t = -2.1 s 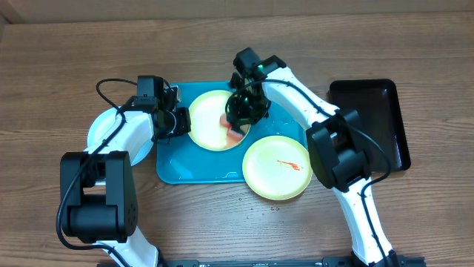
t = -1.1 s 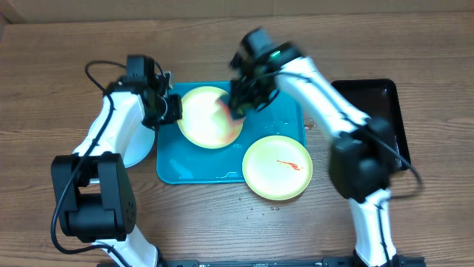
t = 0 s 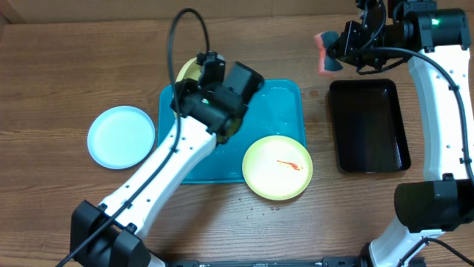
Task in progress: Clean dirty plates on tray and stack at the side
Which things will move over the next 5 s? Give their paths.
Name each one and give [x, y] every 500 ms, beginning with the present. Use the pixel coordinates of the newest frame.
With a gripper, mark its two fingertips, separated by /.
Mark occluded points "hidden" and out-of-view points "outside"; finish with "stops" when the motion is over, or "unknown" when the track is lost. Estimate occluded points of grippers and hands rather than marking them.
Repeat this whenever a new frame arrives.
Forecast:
yellow plate: [194, 90] [188, 83] [143, 106] [121, 123] [119, 132] [121, 137] stops
yellow plate: [277, 168] [277, 168] [277, 168] [277, 168] [277, 168] [277, 168] [277, 168] [276, 169] [265, 168] [233, 132] [233, 131]
red and dark green sponge: [328, 53] [328, 54] [328, 55] [328, 55] [328, 55] [328, 56] [328, 56] [329, 59] [325, 62] [300, 69] [285, 80]
robot's left gripper: [177, 86]/[177, 86] [173, 79]/[173, 79] [128, 111]/[128, 111] [79, 140]/[79, 140] [89, 151]/[95, 146] [148, 109]/[156, 105] [227, 131]/[239, 130] [242, 161]/[250, 162] [235, 159]/[235, 159] [201, 119]/[203, 119] [197, 143]/[208, 144]
robot's right gripper: [329, 53]/[329, 53] [329, 54]/[329, 54] [329, 55]/[329, 55] [329, 56]/[329, 56] [329, 56]/[329, 56] [329, 56]/[329, 56] [329, 56]/[329, 56] [330, 60]/[330, 60] [330, 61]/[330, 61] [297, 73]/[297, 73] [289, 79]/[289, 79]

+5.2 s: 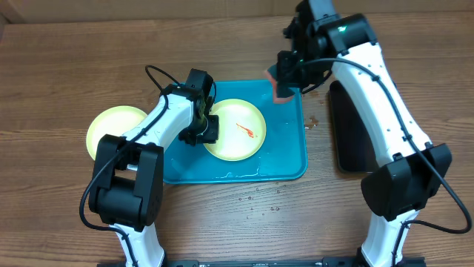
yellow plate: [233, 130] [239, 132] [237, 133] [235, 133] [236, 133] [237, 129] [236, 130] [230, 134] [216, 119] [213, 99] [211, 88]
red and dark green sponge: [279, 84] [266, 101] [253, 124] [248, 133] [234, 147] [250, 129] [239, 118] [248, 85] [297, 53] [324, 47] [325, 47]
robot's left gripper: [202, 139]/[213, 139] [210, 137]/[210, 137] [205, 138]/[205, 138] [204, 139]/[205, 139] [206, 139]/[206, 139] [207, 139]/[207, 139] [207, 139]/[207, 139] [205, 139]/[205, 139] [176, 112]/[176, 112] [193, 96]/[193, 96] [191, 89]/[191, 89]
robot's right gripper: [279, 83]/[279, 83] [265, 94]/[266, 94] [255, 120]/[255, 120] [249, 129]/[249, 129] [235, 150]/[235, 150] [257, 129]/[257, 129] [243, 110]/[243, 110] [235, 87]/[235, 87] [310, 49]/[310, 49] [326, 47]/[326, 47] [326, 47]/[326, 47]

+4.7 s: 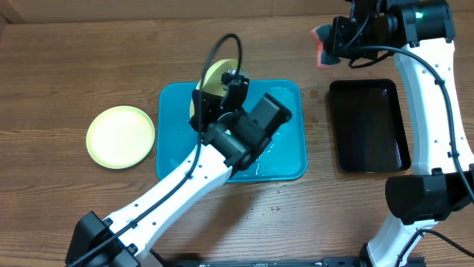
yellow plate: [216, 93] [211, 93] [212, 119] [181, 121] [151, 123] [129, 127] [118, 133] [121, 136] stops
red and dark green sponge: [325, 47] [332, 51] [362, 75] [367, 98] [372, 121] [373, 125] [373, 124] [373, 123] stops
robot's left gripper: [193, 92]/[193, 92] [194, 93]/[195, 93] [176, 108]/[176, 108] [134, 121]/[134, 121] [115, 135]/[115, 135] [94, 137]/[94, 137] [86, 153]/[93, 145] [58, 131]/[89, 106] [58, 116]/[94, 92] stops
robot's right gripper: [326, 47]/[326, 47] [327, 49]/[327, 49] [373, 72]/[374, 72] [372, 101]/[372, 101] [373, 114]/[381, 116] [354, 119]/[387, 130] [349, 118]/[381, 130] [354, 96]/[387, 109] [382, 78]/[425, 91] [385, 93]/[430, 106] [374, 111]/[420, 113]

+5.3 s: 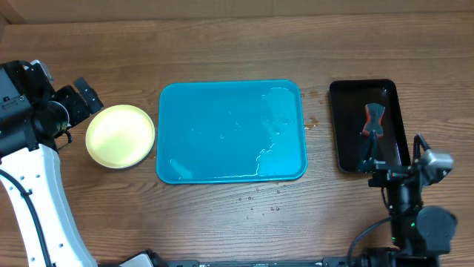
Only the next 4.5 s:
robot's left gripper: [59, 117]/[94, 93] [59, 117]/[94, 93] [59, 117]/[94, 93] [56, 118]/[92, 94] [104, 121]/[151, 123] [121, 157]/[163, 158] stops
robot's right gripper: [370, 133]/[414, 135] [354, 147]/[394, 149] stops

